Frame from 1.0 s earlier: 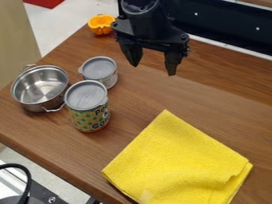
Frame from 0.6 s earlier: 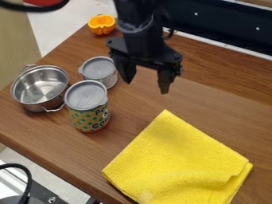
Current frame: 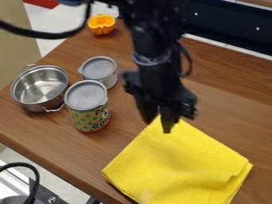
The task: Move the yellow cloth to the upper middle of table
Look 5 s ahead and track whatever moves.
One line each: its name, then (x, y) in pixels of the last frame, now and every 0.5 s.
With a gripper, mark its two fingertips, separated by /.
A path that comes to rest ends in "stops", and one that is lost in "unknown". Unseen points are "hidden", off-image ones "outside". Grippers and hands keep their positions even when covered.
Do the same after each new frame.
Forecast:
yellow cloth: (178, 169) (178, 169) (178, 169) (187, 164) (200, 144) (210, 115) (217, 90) (206, 79) (184, 69) (169, 68) (167, 67)
black robot gripper: (148, 124)/(167, 133) (168, 153)/(175, 157) (170, 174)/(176, 178) (181, 172)/(186, 175) (193, 149)/(199, 152) (205, 118)/(210, 121) (213, 92)/(218, 94) (203, 81)/(207, 83) (181, 69)/(184, 71) (164, 69)/(168, 71) (163, 63)/(167, 64)

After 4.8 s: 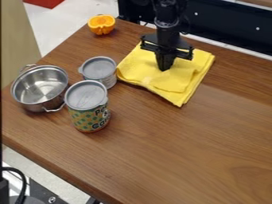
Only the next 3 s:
yellow cloth: (166, 69) (167, 64) (167, 65) stops
black robot gripper: (161, 70)/(164, 71) (167, 55)/(171, 56) (169, 51)/(173, 52) (166, 46)/(171, 46) (165, 45)/(170, 45) (190, 57)/(195, 58) (228, 76)/(236, 78)

